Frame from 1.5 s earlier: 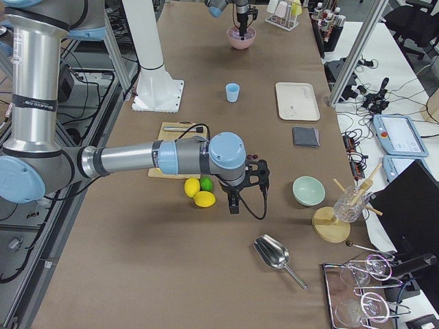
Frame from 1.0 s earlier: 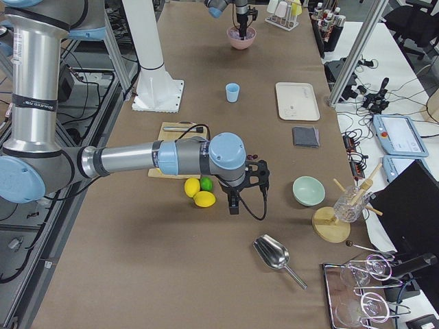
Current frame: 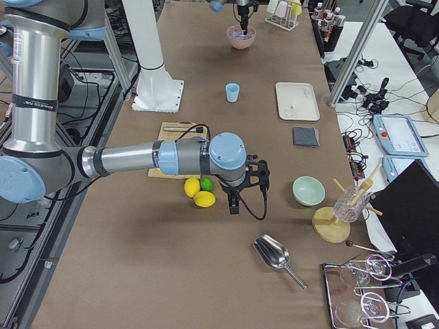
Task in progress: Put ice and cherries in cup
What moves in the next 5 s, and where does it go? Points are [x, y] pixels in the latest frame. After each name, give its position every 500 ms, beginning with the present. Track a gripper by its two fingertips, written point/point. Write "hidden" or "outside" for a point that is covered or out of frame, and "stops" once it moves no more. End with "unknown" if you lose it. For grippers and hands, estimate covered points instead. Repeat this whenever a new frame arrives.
clear ice cube: [245, 34] [247, 44] [249, 54] [244, 70] [239, 82] hidden hidden hidden hidden hidden hidden
robot's left gripper: [246, 35]/[245, 37] [254, 30]/[253, 31] [258, 45]/[258, 46] [245, 71]/[244, 73] [238, 86]/[237, 87] [235, 84]/[234, 87] [243, 58]/[242, 66] [257, 38]/[257, 47] [261, 36]/[262, 44] [262, 33]/[263, 41] [264, 28]/[265, 36]
robot's right gripper: [234, 183]/[236, 208] [234, 183]/[235, 208] [234, 184]/[235, 209] [234, 185]/[235, 210] [233, 185]/[234, 210] [232, 185]/[233, 211] [246, 165]/[249, 188] [255, 141]/[260, 159] [257, 138]/[263, 154] [259, 144]/[263, 160] [252, 148]/[255, 162]

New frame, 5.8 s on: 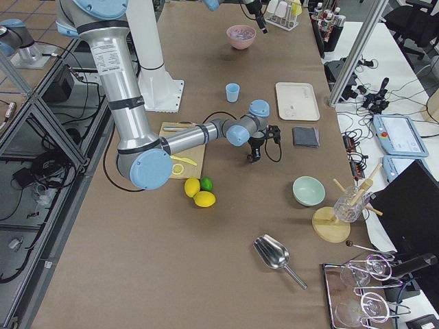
dark red cherries: [252, 158] [251, 134] [250, 110] [249, 86] [240, 84] [231, 83] [232, 86] [233, 88] hidden hidden hidden
robot's left gripper: [264, 28]/[265, 35] [265, 27]/[266, 35] [266, 22]/[267, 29] [265, 9]/[266, 18] [263, 0]/[264, 9] outside/[264, 5] outside/[263, 5] outside/[260, 3] outside outside outside
robot's right gripper: [253, 155]/[255, 162] [256, 153]/[256, 155] [259, 121]/[259, 123] [252, 81]/[252, 83] [241, 73]/[242, 75] [233, 78]/[233, 80] [232, 81]/[233, 84] [234, 77]/[238, 89] [247, 88]/[250, 101] [251, 137]/[257, 154] [236, 190]/[240, 214]

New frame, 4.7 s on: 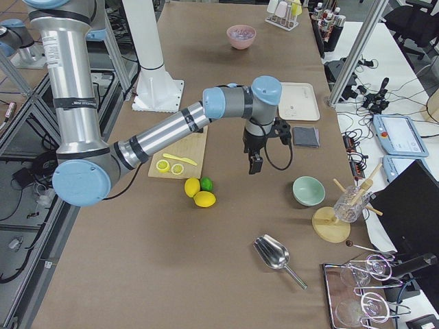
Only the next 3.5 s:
robot's right gripper: [247, 154]/[252, 173] [230, 201]/[233, 226] [219, 211]/[218, 237] [218, 212]/[216, 238] [227, 214]/[226, 240] [231, 212]/[231, 237] [232, 210]/[232, 234] [233, 209]/[233, 234]

